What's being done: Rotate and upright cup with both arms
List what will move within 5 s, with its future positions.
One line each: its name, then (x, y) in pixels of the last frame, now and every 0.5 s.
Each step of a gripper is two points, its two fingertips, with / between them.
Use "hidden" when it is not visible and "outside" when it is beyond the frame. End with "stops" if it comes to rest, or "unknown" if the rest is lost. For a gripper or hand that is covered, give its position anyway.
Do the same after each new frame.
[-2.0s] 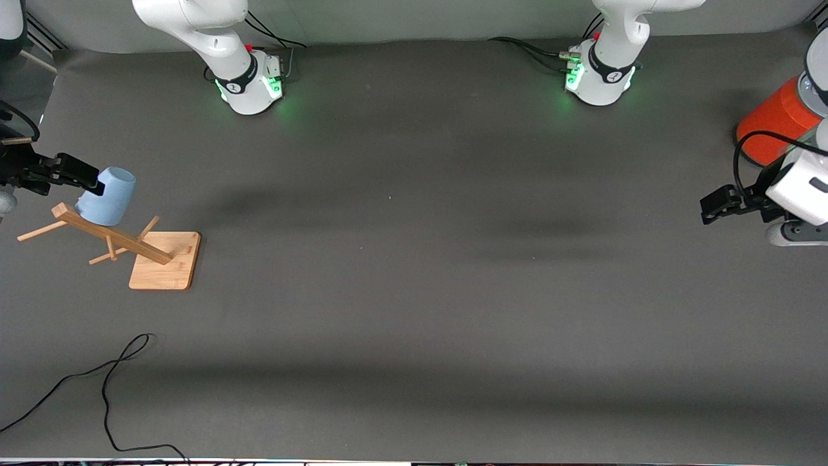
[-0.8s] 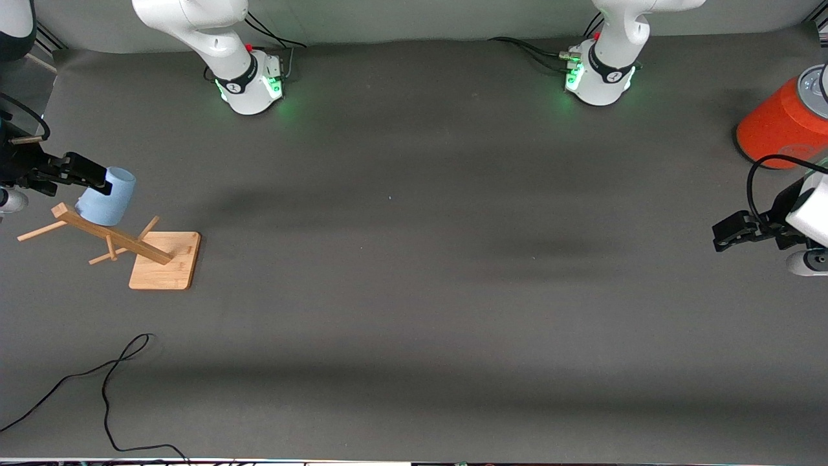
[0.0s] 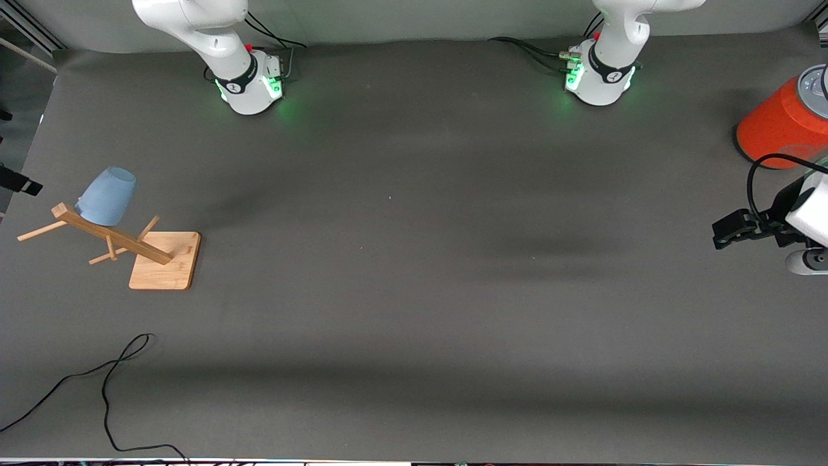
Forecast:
light blue cup: (107, 197) (107, 197) (107, 197) (110, 198) (110, 197) (111, 163) (187, 138) (324, 152) (419, 194) (452, 216) (458, 221)
robot's right gripper: outside/(38, 190) (31, 170)/(57, 199) (81, 186)/(103, 211) (99, 190)/(120, 215) (102, 192)/(120, 212) (100, 154)/(115, 178) (184, 124)/(198, 152) (319, 137)/(329, 170) (415, 181)/(420, 213) (450, 203)/(452, 229) (453, 210)/(454, 235)

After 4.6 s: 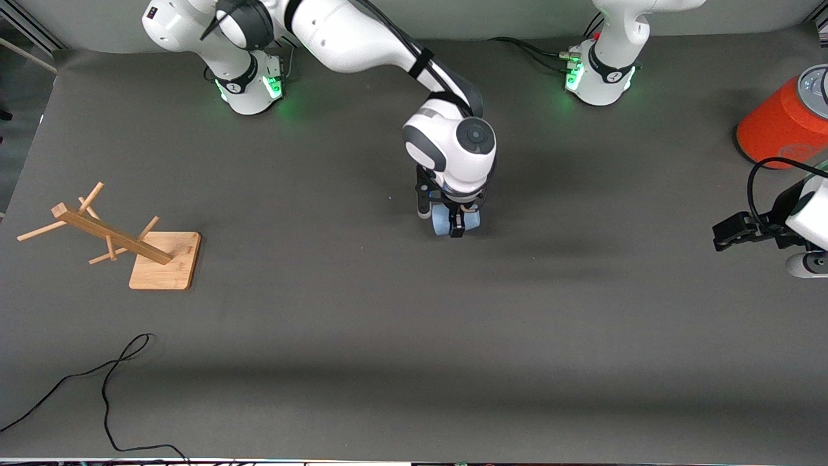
robot's left gripper: (719, 246)/(777, 244) (719, 246)/(777, 244) (719, 246)/(777, 244) (719, 246)/(777, 244) (717, 246)/(775, 244) (670, 242)/(725, 244) (516, 220)/(565, 220) (437, 224)/(475, 222) (435, 236)/(464, 236) (442, 233)/(467, 235) (451, 234)/(468, 238)
robot's right gripper: (450, 205)/(452, 231) (453, 210)/(454, 235) (451, 208)/(452, 239) (450, 196)/(450, 229) (351, 165)/(363, 208) (181, 162)/(211, 201) (68, 181)/(106, 202) (46, 198)/(92, 203) (42, 206)/(91, 206) (43, 207)/(92, 205) (49, 207)/(98, 205)

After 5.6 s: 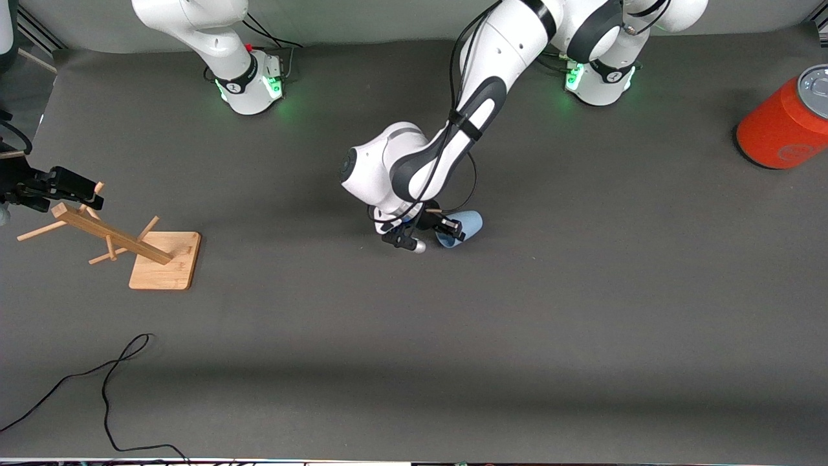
light blue cup: (459, 228) (482, 244) (494, 258) (483, 267) (476, 278) (470, 275) (469, 271) stops
robot's left gripper: (460, 237)/(462, 237) (477, 244)/(481, 244) (516, 263)/(521, 262) (495, 270)/(499, 270) (486, 281)/(489, 281) (478, 280)/(488, 278) (462, 278)/(499, 271) (485, 291)/(526, 282) (564, 309)/(612, 303) (650, 288)/(703, 284) (731, 219)/(789, 213)

